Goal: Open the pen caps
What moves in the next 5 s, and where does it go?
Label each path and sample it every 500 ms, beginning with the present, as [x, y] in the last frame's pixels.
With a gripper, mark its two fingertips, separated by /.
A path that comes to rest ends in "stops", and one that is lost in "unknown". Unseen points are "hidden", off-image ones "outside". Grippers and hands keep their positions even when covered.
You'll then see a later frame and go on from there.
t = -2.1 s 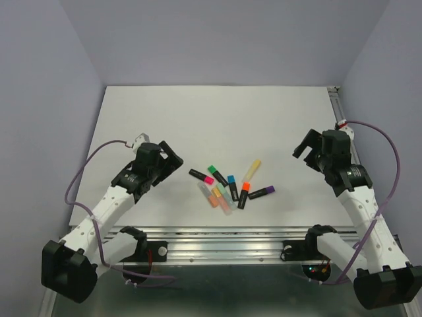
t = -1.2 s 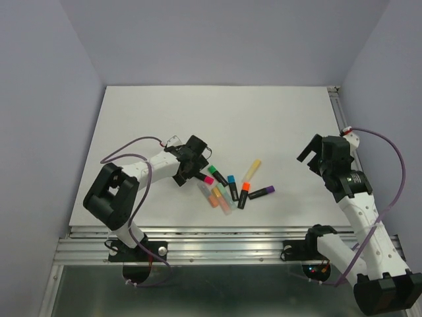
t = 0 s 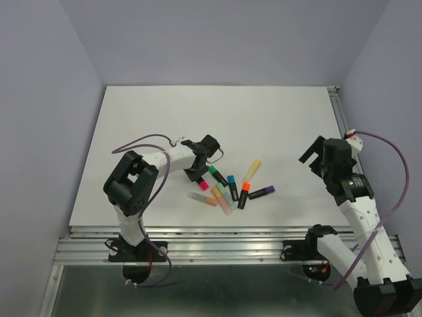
black highlighter with pink tip: [197, 178] [199, 166] [200, 166] [208, 170] hidden hidden hidden hidden [179, 134] [173, 125] [177, 120]
pink cap: [204, 186] [205, 173] [206, 174] [214, 177] hidden hidden hidden hidden [225, 195] hidden hidden
robot's left gripper: [194, 179]/[199, 175] [195, 160]/[200, 155] [197, 162]/[203, 158] [206, 167]/[211, 164] [205, 169]/[210, 165] [204, 167]/[209, 163] [204, 167]/[209, 162] [205, 164]/[210, 160] [169, 131]/[174, 126] [167, 122]/[173, 119] [172, 116]/[177, 115]
robot's right gripper: [306, 154]/[326, 169] [273, 156]/[290, 163] [219, 190]/[233, 184] [209, 183]/[224, 178] [204, 182]/[215, 178] [201, 184]/[209, 182] [201, 185]/[207, 183] [205, 183]/[208, 182] [220, 208]/[221, 207] [235, 166]/[239, 166] [280, 124]/[283, 125]

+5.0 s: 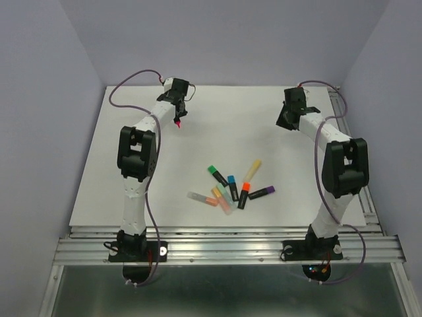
grey highlighter with orange tip: [200, 197] [200, 197] [200, 197] [200, 197] [200, 197] [200, 197] [200, 197] [199, 199] [200, 193] [206, 177] [216, 165]
salmon orange cap: [212, 201] [212, 201] [212, 201] [212, 201] [212, 201] [212, 201] [212, 201] [210, 204] [209, 202] [213, 188] [222, 177]
robot's left gripper: [172, 116]/[177, 115] [170, 120]/[175, 119] [170, 124]/[177, 123] [164, 129]/[182, 125] [165, 143]/[185, 133] [189, 200]/[206, 186] [197, 204]/[209, 191] [193, 204]/[200, 195] [197, 200]/[201, 196] [202, 174]/[206, 171] [211, 163]/[216, 160]
robot's right gripper: [280, 124]/[283, 125] [284, 130]/[287, 131] [283, 130]/[288, 132] [278, 134]/[294, 140] [285, 129]/[305, 139] [284, 156]/[298, 168] [283, 159]/[296, 172] [283, 162]/[297, 175] [278, 164]/[293, 176] [257, 182]/[267, 184] [222, 190]/[234, 184]

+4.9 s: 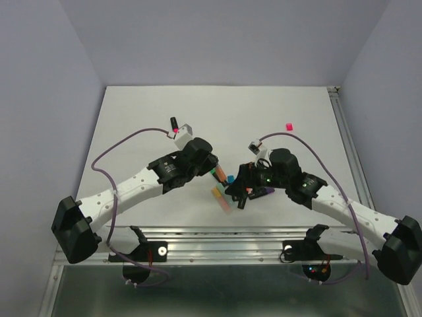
grey highlighter with orange tip: [216, 165] [215, 166] [214, 162] [201, 140] [169, 129] [159, 129] [158, 131] stops
salmon orange cap: [222, 177] hidden [221, 175] [227, 180] [236, 178] hidden hidden [293, 140] stops
robot's left gripper: [211, 163]/[216, 160] [213, 165]/[217, 162] [213, 164]/[217, 161] [194, 136]/[198, 132] [163, 127]/[167, 123] [155, 127]/[159, 125] [153, 133]/[162, 129] [148, 134]/[166, 124] [158, 162]/[175, 151] [189, 181]/[207, 174] [208, 203]/[229, 197]
robot's right gripper: [225, 192]/[237, 186] [209, 185]/[221, 178] [214, 182]/[216, 181] [220, 192]/[222, 190] [233, 179]/[236, 179] [278, 146]/[282, 148] [294, 145]/[298, 147] [294, 142]/[297, 144] [287, 139]/[299, 145] [293, 147]/[311, 159] [295, 158]/[312, 172]

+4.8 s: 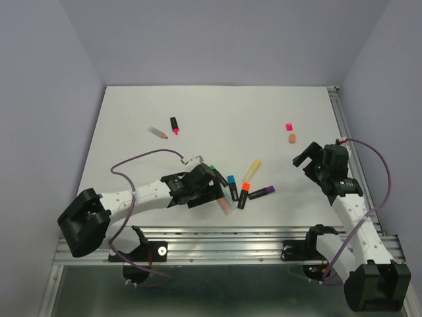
translucent peach highlighter: [224, 204] [224, 204] [223, 206] [222, 207] [223, 207] [224, 207] [220, 205] [218, 197] [235, 189] stops
robot's left gripper: [202, 201]/[222, 194] [204, 206]/[224, 200] [206, 205]/[224, 199] [211, 207]/[226, 203] [217, 212]/[231, 209] [221, 210]/[228, 208] [218, 210]/[224, 209] [212, 200]/[218, 201] [230, 193]/[236, 195] stops
robot's right gripper: [295, 159]/[312, 173] [294, 160]/[311, 174] [294, 161]/[311, 175] [294, 161]/[311, 175] [294, 162]/[312, 176] [295, 163]/[312, 177] [291, 163]/[309, 176] [269, 162]/[283, 165] [235, 175]/[248, 171] [225, 176]/[235, 174] [229, 172]/[233, 172]

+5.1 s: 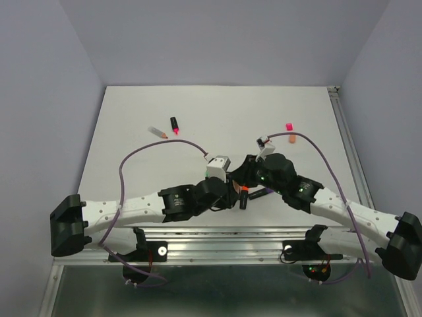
translucent peach highlighter: [235, 189] [235, 234] [218, 184] [187, 162] [169, 150] [163, 145] [158, 147] stops
robot's left gripper: [233, 195]/[239, 197] [231, 238]/[236, 240] [218, 191]/[224, 190] [174, 156]/[179, 154] [164, 153]/[170, 150] [162, 148]/[167, 145] [153, 148]/[162, 144] [153, 153]/[169, 143] [196, 186]/[216, 179] [214, 198]/[235, 193] [212, 202]/[233, 198]
robot's right gripper: [229, 172]/[233, 172] [252, 118]/[257, 119] [274, 117]/[278, 119] [283, 144]/[287, 146] [284, 145]/[288, 147] [279, 138]/[295, 145] [280, 140]/[300, 149] [285, 149]/[305, 159] [286, 153]/[305, 165] stops

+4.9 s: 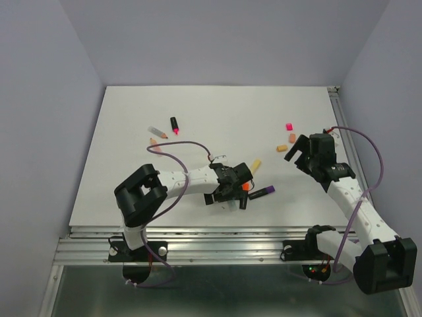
translucent mint highlighter: [231, 200] [228, 200] hidden [230, 188] [230, 188] [230, 188] [229, 186] [232, 208] hidden [177, 160] [173, 155]
mint green cap: hidden hidden hidden [230, 175] hidden hidden hidden hidden hidden [280, 141] [281, 140]
robot's left gripper: [213, 201]/[235, 197] [213, 203]/[232, 199] [222, 201]/[226, 200] [216, 195]/[222, 195] [225, 189]/[231, 190] [227, 188]/[233, 189] [227, 188]/[233, 189] [230, 200]/[236, 200] [222, 206]/[228, 206] [180, 165]/[185, 163] [168, 155]/[173, 153]
robot's right gripper: [288, 155]/[307, 167] [288, 155]/[307, 167] [288, 155]/[307, 167] [265, 159]/[280, 168] [227, 166]/[240, 169] [221, 169]/[228, 170] [224, 170]/[227, 170] [229, 141]/[233, 141] [263, 107]/[267, 109] [280, 134]/[284, 136] [281, 134]/[285, 136]

